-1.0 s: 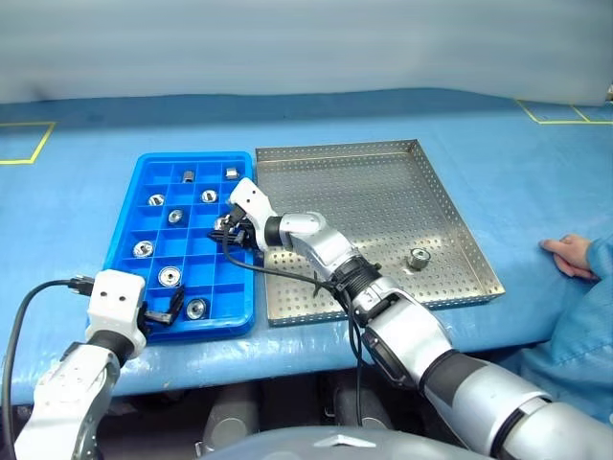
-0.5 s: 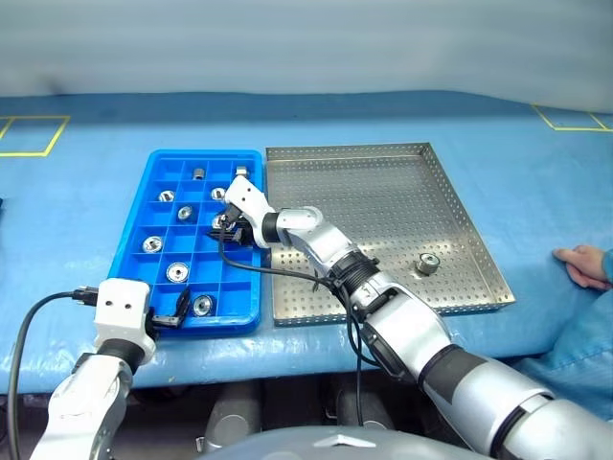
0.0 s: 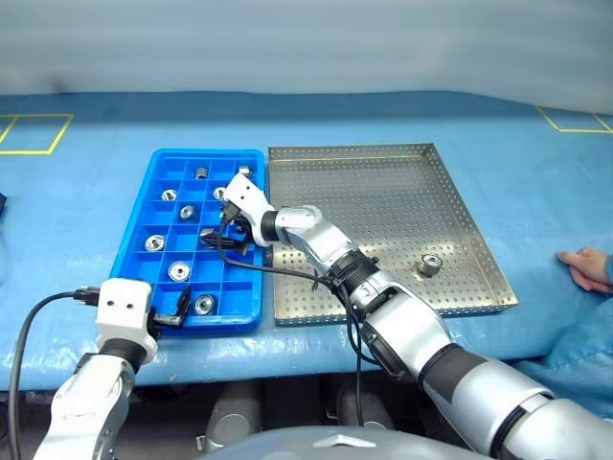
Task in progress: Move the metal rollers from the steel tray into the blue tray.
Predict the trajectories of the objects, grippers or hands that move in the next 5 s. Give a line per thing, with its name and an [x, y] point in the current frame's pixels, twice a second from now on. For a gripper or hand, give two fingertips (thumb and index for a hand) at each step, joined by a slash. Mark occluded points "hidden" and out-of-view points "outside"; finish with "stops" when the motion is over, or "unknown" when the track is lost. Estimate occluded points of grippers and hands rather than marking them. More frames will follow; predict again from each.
metal roller: [209, 236] [218, 241] [186, 252] [184, 254] [181, 256] [180, 256] hidden hidden hidden [198, 248] [202, 246]
metal roller: [430, 265] [438, 265] hidden [380, 210] [350, 219] [311, 272] [310, 270] [312, 271] [288, 255] [210, 248] [222, 258]
left gripper: [190, 286]/[140, 282] [244, 246]/[202, 232] [284, 239]/[249, 218] [290, 243]/[256, 220] [290, 245]/[256, 221] [278, 244]/[243, 221] [262, 244]/[227, 224] [260, 245]/[224, 225] [232, 248]/[192, 233] [185, 248]/[139, 237] [205, 243]/[160, 231]
right gripper: [200, 240]/[212, 228] [274, 217]/[298, 190] [358, 241]/[370, 219] [371, 247]/[381, 228] [372, 249]/[382, 230] [348, 245]/[364, 226] [306, 260]/[333, 242] [297, 275]/[314, 261] [275, 260]/[293, 246] [200, 252]/[219, 233] [234, 235]/[256, 213]
human hand: [557, 255]/[570, 270] [564, 258]/[578, 274] [465, 181]/[471, 195] [409, 213]/[398, 211] [361, 233]/[335, 223] [319, 264]/[298, 267] [518, 235]/[513, 227] [564, 287]/[556, 272] [578, 298]/[582, 292] outside outside

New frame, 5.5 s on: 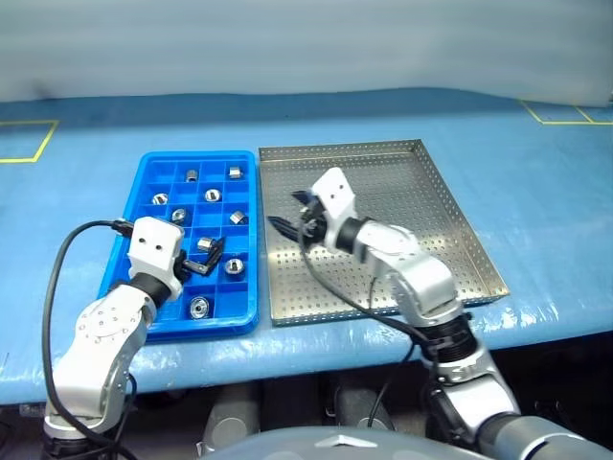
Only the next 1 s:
left gripper: [224, 238]/[181, 225] [239, 239]/[200, 222] [248, 241]/[211, 223]
right gripper: [267, 218]/[292, 194] [303, 226]/[328, 200] [313, 229]/[339, 201]

